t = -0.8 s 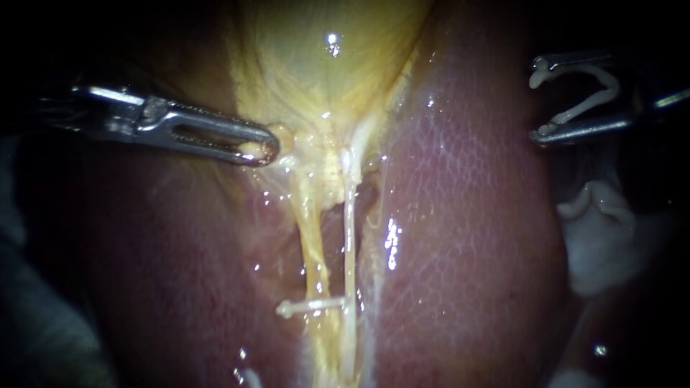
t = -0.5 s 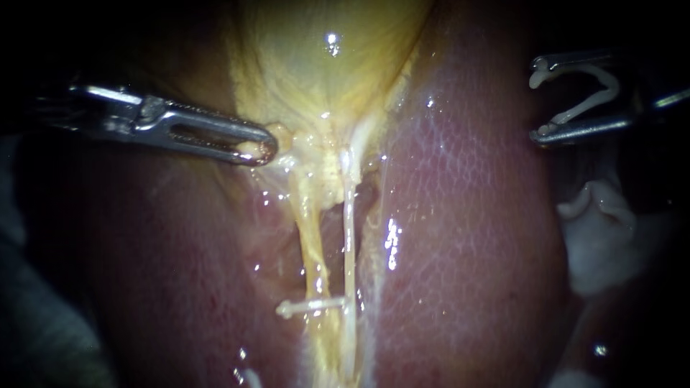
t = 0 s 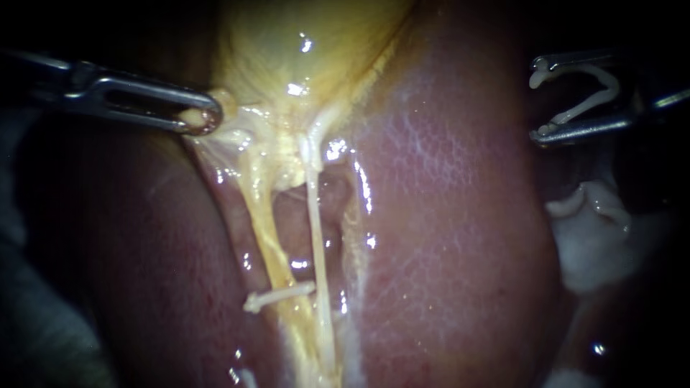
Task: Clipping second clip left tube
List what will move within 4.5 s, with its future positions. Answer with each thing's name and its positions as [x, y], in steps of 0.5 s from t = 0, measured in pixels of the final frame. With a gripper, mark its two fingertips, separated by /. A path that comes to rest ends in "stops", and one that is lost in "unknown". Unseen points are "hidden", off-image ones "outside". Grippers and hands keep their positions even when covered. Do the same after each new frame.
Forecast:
white surgical clip: [575, 93] [562, 103] [468, 170] [383, 223] [321, 256] [320, 255] [301, 263] [266, 281] [257, 289] [256, 289]
closed white surgical clip: [279, 295] [267, 291] [267, 291] [267, 291] [267, 291] [267, 291] [267, 292] [266, 300] [263, 312] [262, 311]
yellow tube (cystic duct): [279, 272] [268, 271] [268, 271] [268, 271] [268, 271] [268, 271] [268, 271] [267, 273] [262, 277] [262, 277]
left gripper: [222, 112]/[216, 123] [207, 102]/[201, 113] [209, 102]/[202, 113] [210, 103]/[203, 114] stops
right gripper: [533, 64]/[532, 138] [521, 73]/[517, 149] [426, 141]/[425, 216] [344, 195]/[341, 267] [286, 232]/[280, 297] [287, 236]/[281, 292] [270, 243]/[262, 297] [235, 261]/[231, 318] [222, 274]/[218, 323] [218, 282]/[214, 309]

